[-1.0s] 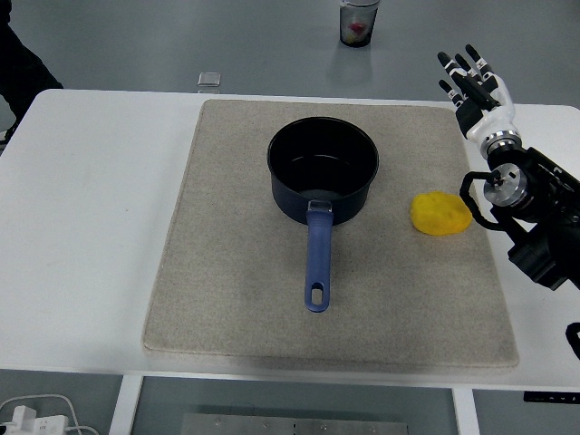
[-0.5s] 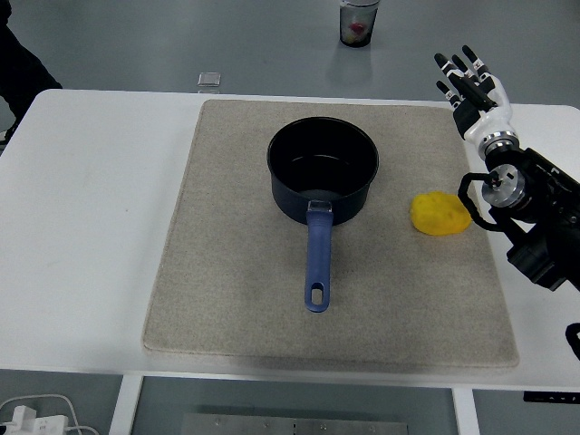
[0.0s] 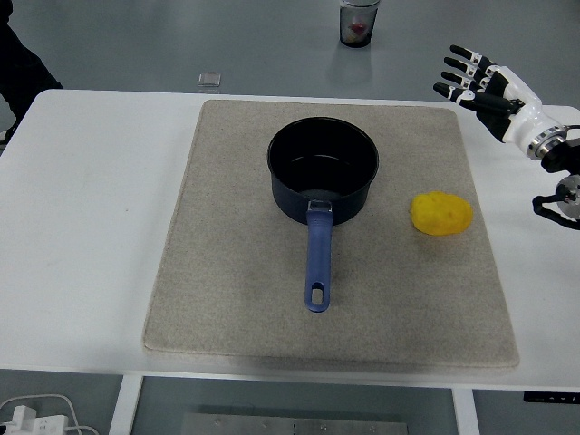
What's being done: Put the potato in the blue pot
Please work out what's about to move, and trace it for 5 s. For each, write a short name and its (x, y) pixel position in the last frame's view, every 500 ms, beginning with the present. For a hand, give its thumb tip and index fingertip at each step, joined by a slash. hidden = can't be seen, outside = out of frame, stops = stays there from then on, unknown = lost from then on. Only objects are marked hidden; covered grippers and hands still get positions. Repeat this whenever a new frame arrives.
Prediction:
yellow potato: (441, 213) (441, 213) (441, 213) (441, 213) (441, 213) (441, 213) (441, 213) (441, 213) (441, 212) (447, 199) (441, 134)
black and white robot hand: (435, 87)/(451, 48) (426, 155)/(420, 102) (414, 203)/(398, 145) (419, 221)/(397, 163) (426, 229)/(403, 172) (432, 228)/(411, 171) (436, 229)/(415, 171) (438, 230)/(419, 175) (437, 228)/(421, 190) (441, 214)/(427, 177) (434, 151)/(421, 111)

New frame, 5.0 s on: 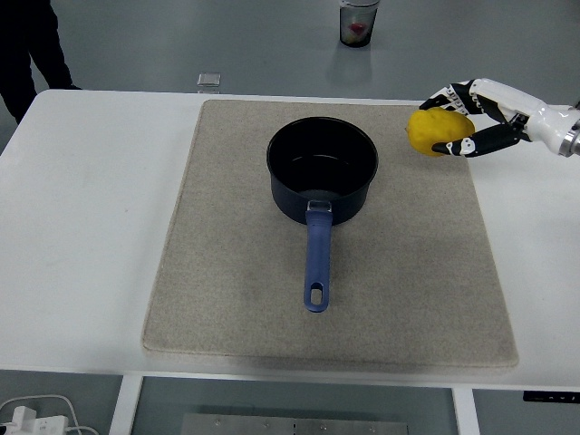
yellow potato: (440, 131) (379, 122) (342, 123) (322, 137) (316, 150) (312, 151) (307, 172) (320, 171) stops
black and white robot hand: (433, 148)/(420, 108) (374, 138)/(358, 99) (337, 139)/(321, 101) (318, 152)/(302, 116) (312, 164)/(296, 128) (308, 165)/(293, 128) (311, 166)/(293, 114) (315, 139)/(303, 76) (336, 80)/(345, 20) (362, 63)/(389, 18) (383, 59)/(411, 39)

